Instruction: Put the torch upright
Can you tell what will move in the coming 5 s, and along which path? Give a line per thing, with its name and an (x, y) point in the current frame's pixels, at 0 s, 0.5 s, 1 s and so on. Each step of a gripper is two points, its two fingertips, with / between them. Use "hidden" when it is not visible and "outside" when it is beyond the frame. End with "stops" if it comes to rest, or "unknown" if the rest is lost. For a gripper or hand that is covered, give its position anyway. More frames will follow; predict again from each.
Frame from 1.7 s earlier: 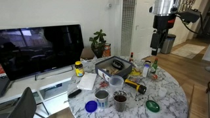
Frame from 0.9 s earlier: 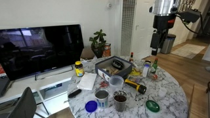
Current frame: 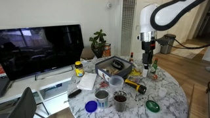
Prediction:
yellow and black torch: (136, 87) (136, 87) (136, 87) (136, 87) (136, 87) (136, 86) (136, 85) (136, 84) (136, 82) (137, 82) (133, 79)
gripper: (150, 64)/(147, 69) (141, 74)/(138, 79) (140, 75)/(137, 81) (137, 77)/(132, 82) (134, 80)/(129, 84) (131, 83)/(129, 86) (131, 83)/(129, 85) (129, 80)/(128, 83) (130, 78)/(130, 81) (130, 79)/(131, 81) (127, 77)/(128, 79)

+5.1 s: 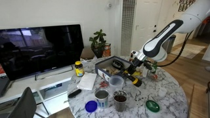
yellow and black torch: (132, 78) (129, 78) (127, 78) (125, 78) (124, 77) (123, 78) (123, 78) (124, 78) stops
gripper: (126, 75)/(127, 77) (124, 74)/(124, 76) (121, 73)/(122, 76) (121, 73)/(121, 76) (120, 71)/(120, 74) (120, 71)/(120, 74) (120, 71)/(120, 74) (122, 71)/(121, 74) (122, 72)/(122, 75) (125, 76)/(126, 81) (128, 77)/(128, 81)

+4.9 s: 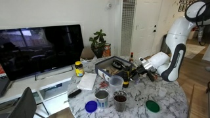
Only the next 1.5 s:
gripper: (128, 77)/(128, 81) (134, 77)/(134, 81) (141, 75)/(143, 80) (145, 65)/(148, 71)

